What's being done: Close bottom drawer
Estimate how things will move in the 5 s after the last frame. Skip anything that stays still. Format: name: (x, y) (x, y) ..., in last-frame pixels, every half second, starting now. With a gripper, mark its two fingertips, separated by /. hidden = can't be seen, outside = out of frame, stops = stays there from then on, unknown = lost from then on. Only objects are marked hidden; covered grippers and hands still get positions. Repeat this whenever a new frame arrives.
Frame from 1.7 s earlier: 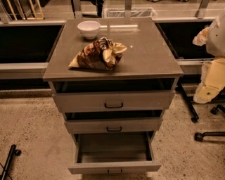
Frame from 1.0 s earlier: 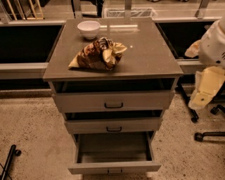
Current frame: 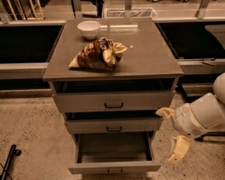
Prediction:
robot gripper with yellow fingers: (157, 112)/(170, 162) (156, 116)/(169, 168) (160, 121)/(169, 175) (161, 130)/(165, 179) (147, 144)/(153, 179) (140, 154)/(144, 179) (137, 156)/(139, 179) (134, 157)/(135, 179) (131, 165)/(131, 177) (130, 171)/(130, 174) (128, 170)/(128, 173)

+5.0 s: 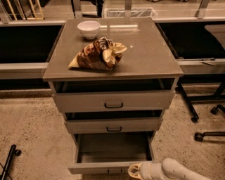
gray drawer with black handle: (115, 154) (115, 152) (115, 152) (114, 151) (114, 150) (114, 148) (114, 144) (114, 141) stops
robot gripper with yellow fingers: (128, 170)/(128, 173) (126, 169)/(126, 171) (125, 168)/(125, 170) (124, 168)/(123, 170) (122, 166)/(122, 168) (123, 160)/(122, 170) (126, 153)/(123, 175) (127, 150)/(124, 175) (123, 155)/(122, 166) (123, 155)/(123, 160) (124, 152)/(124, 163)

